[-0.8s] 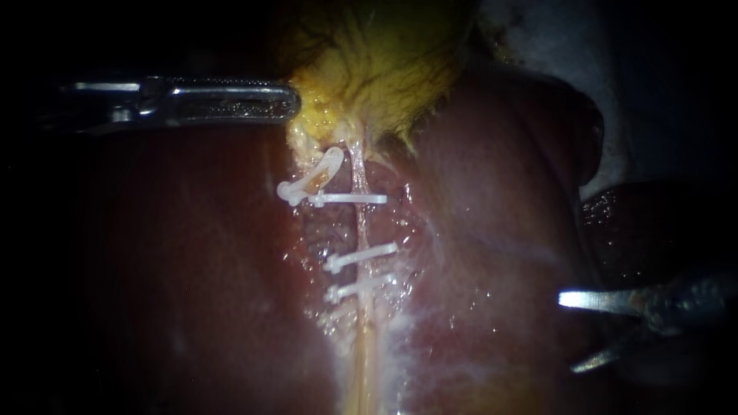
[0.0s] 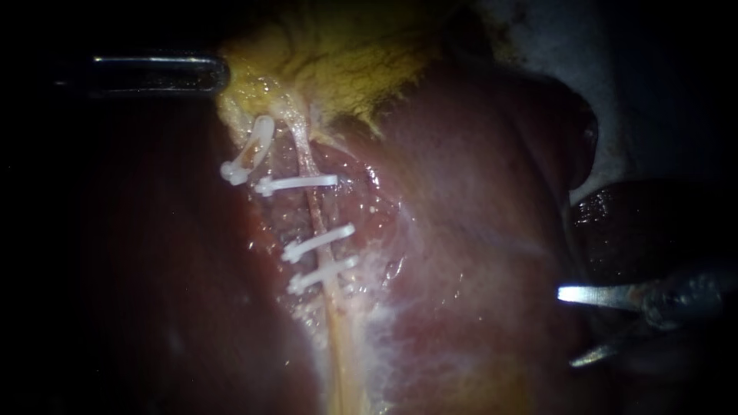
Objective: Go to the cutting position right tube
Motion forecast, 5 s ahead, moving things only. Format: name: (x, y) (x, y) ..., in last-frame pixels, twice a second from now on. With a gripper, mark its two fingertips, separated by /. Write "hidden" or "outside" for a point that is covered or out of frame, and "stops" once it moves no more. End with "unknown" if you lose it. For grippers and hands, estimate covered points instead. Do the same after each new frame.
right gripper: (558, 294)/(571, 364) (539, 278)/(549, 350) (484, 255)/(497, 327) (430, 222)/(441, 291) (395, 202)/(404, 262) (365, 185)/(372, 235) (346, 191)/(345, 234) (330, 202)/(319, 240) (304, 212)/(306, 250) (277, 221)/(296, 260) (249, 231)/(286, 271)

